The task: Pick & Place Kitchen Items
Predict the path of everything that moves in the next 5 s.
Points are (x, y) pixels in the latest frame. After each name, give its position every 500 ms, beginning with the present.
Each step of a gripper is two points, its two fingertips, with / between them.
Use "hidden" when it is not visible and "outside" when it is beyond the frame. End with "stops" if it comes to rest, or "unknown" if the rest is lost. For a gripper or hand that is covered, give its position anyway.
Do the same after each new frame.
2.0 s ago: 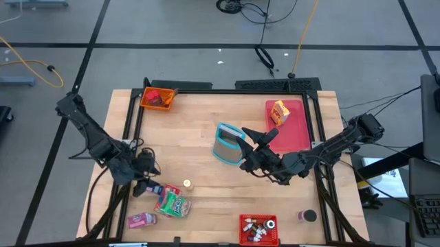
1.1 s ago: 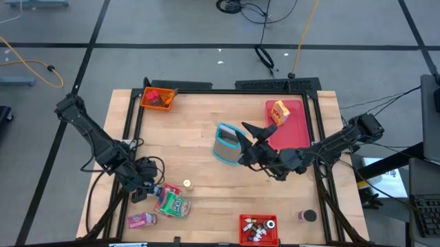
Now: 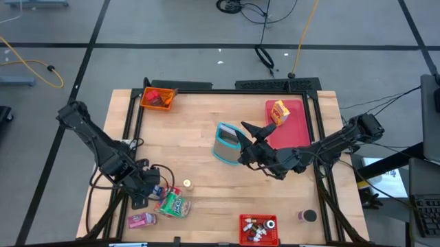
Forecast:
robot's left gripper: (152, 187)/(152, 194) (154, 184)/(154, 195) (155, 183)/(152, 193) (155, 186)/(151, 193) (156, 184)/(154, 192) (159, 181)/(158, 189) (156, 180)/(155, 195) (154, 179)/(154, 196) (149, 179)/(152, 195) (146, 181)/(151, 196) (144, 180)/(149, 194)

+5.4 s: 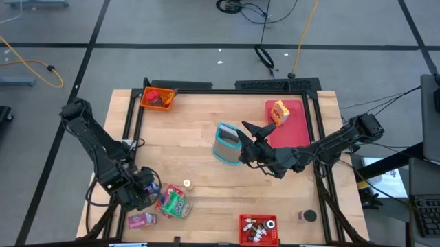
blue carton: (150, 188) (150, 177) (172, 159) (201, 152) (218, 155) (221, 155) (222, 155) (223, 155) (226, 153) (232, 150) (255, 138)
robot's left gripper: (146, 186)/(149, 194) (147, 181)/(148, 182) (165, 157)/(166, 158) (197, 154)/(198, 156) (213, 154)/(213, 155) (213, 154)/(214, 155) (213, 156)/(213, 158) (214, 155)/(214, 157) (216, 148)/(217, 155) (210, 129)/(213, 144) (202, 122)/(207, 137)
robot's right gripper: (237, 129)/(242, 122) (237, 128)/(242, 121) (231, 131)/(237, 123) (222, 156)/(224, 146) (222, 164)/(223, 153) (221, 158)/(223, 147) (217, 159)/(217, 148) (217, 154)/(217, 153) (222, 153)/(222, 153) (232, 151)/(232, 151) (262, 136)/(262, 136)

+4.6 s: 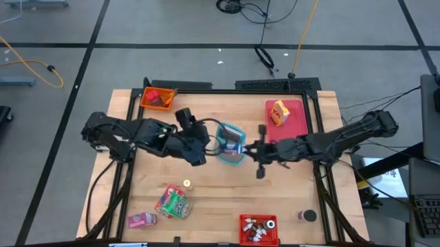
blue carton: (233, 149) (261, 136) (283, 113) (294, 107) (300, 104) (300, 104) (298, 101) (295, 100) (294, 101) (292, 106) (293, 111)
robot's left gripper: (206, 124)/(211, 140) (201, 123)/(207, 137) (202, 127)/(208, 139) (202, 125)/(210, 136) (207, 130)/(214, 142) (207, 132)/(214, 144) (208, 132)/(216, 144) (212, 135)/(219, 148) stops
robot's right gripper: (237, 149)/(237, 149) (265, 137)/(265, 137) (286, 117)/(286, 117) (296, 111)/(296, 111) (300, 108)/(300, 108) (301, 108)/(301, 108) (297, 106)/(297, 106) (295, 105)/(295, 105) (293, 106)/(296, 105) (291, 105)/(298, 104) (290, 101)/(300, 99)

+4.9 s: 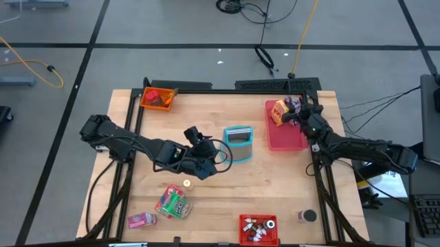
small bottle with yellow-white cap: (188, 185) (188, 185) hidden hidden hidden (188, 185) (188, 185) (190, 185) (201, 182) (212, 181) (228, 189)
robot's left gripper: (213, 137)/(219, 149) (213, 140)/(218, 154) (206, 155)/(211, 168) (191, 166)/(198, 178) (188, 175)/(196, 186) (187, 174)/(194, 185) (187, 175)/(194, 185) (193, 176)/(196, 180) (206, 180)/(209, 183) (218, 182)/(220, 186) (235, 189)/(236, 195)
robot's right gripper: (290, 102)/(299, 99) (288, 101)/(297, 98) (271, 117)/(275, 110) (269, 139)/(269, 130) (270, 152)/(269, 142) (257, 163)/(256, 151) (255, 171)/(253, 160) (257, 182)/(255, 175) (257, 183)/(256, 177) (249, 189)/(248, 183) (242, 195)/(240, 188)

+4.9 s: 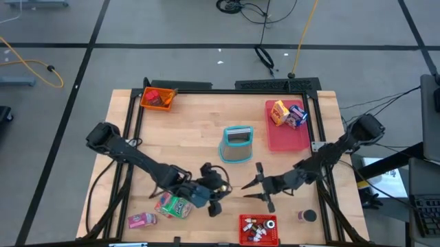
small bottle with yellow-white cap: (225, 187) (243, 195) (245, 195) (246, 194) (249, 198) (251, 206) (260, 220) (270, 236) stops
robot's left gripper: (230, 186)/(231, 191) (246, 192)/(247, 198) (251, 190)/(252, 196) (252, 190)/(253, 197) (249, 190)/(251, 201) (235, 182)/(238, 193) (227, 181)/(231, 191) stops
robot's right gripper: (243, 196)/(241, 189) (244, 200)/(241, 191) (243, 201)/(239, 190) (242, 200)/(240, 195) (245, 205)/(243, 201) (249, 213)/(247, 208) (257, 226)/(255, 221) (268, 241)/(266, 236) stops

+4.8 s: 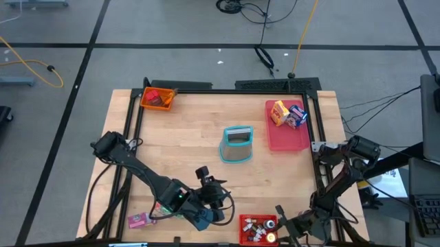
robot's right gripper: (270, 242)/(268, 237) (271, 243)/(267, 235) (272, 245)/(267, 235) (281, 244)/(276, 233) (296, 222)/(291, 212) (304, 234)/(298, 226) outside outside outside/(312, 243) outside outside

